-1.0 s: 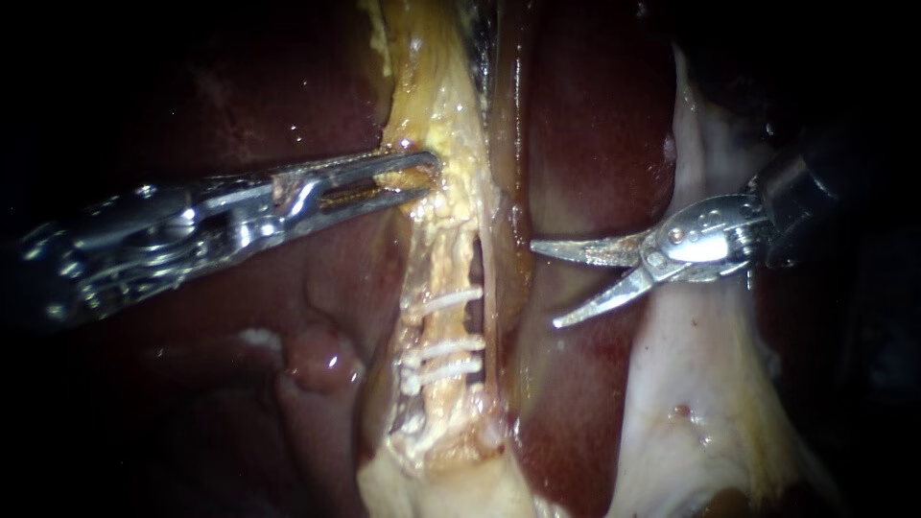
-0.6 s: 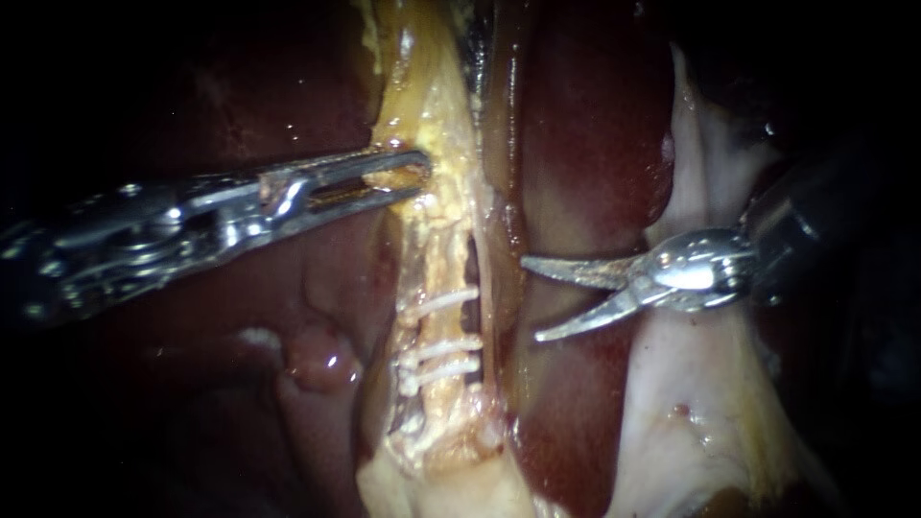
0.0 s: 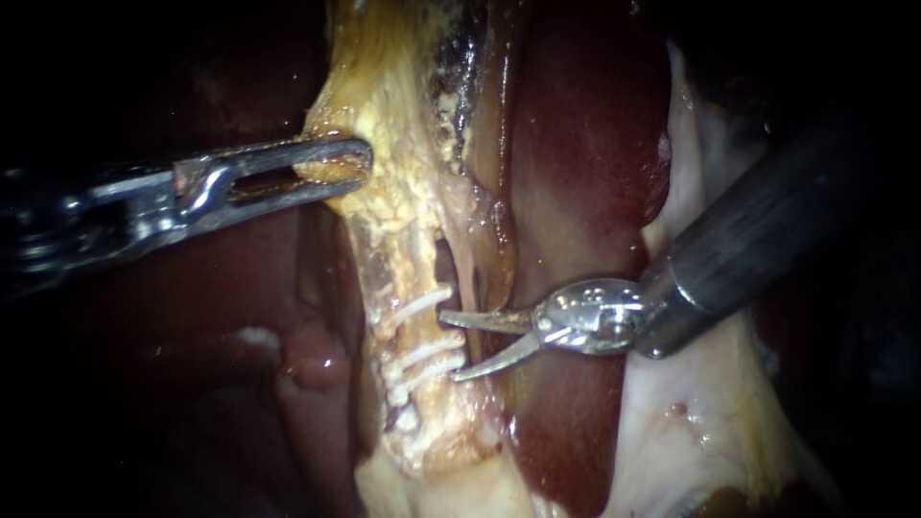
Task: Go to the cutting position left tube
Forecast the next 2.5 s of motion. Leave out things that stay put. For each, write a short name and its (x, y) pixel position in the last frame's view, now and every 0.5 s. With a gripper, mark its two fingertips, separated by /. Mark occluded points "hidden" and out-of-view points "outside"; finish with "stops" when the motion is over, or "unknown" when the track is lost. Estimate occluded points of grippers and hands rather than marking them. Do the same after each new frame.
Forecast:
pale duct with white clips: (412, 328) (409, 328) (407, 329) (401, 333) (394, 333) (387, 332)
left gripper: (368, 145)/(364, 180) (368, 148)/(364, 183) (363, 144)/(360, 178) (363, 134)/(360, 169) (364, 129)/(360, 163) (366, 125)/(361, 158)
right gripper: (439, 315)/(450, 377) (433, 317)/(419, 373) (420, 321)/(400, 380) (394, 338)/(370, 393) (371, 342)/(347, 388) (353, 342)/(330, 380)

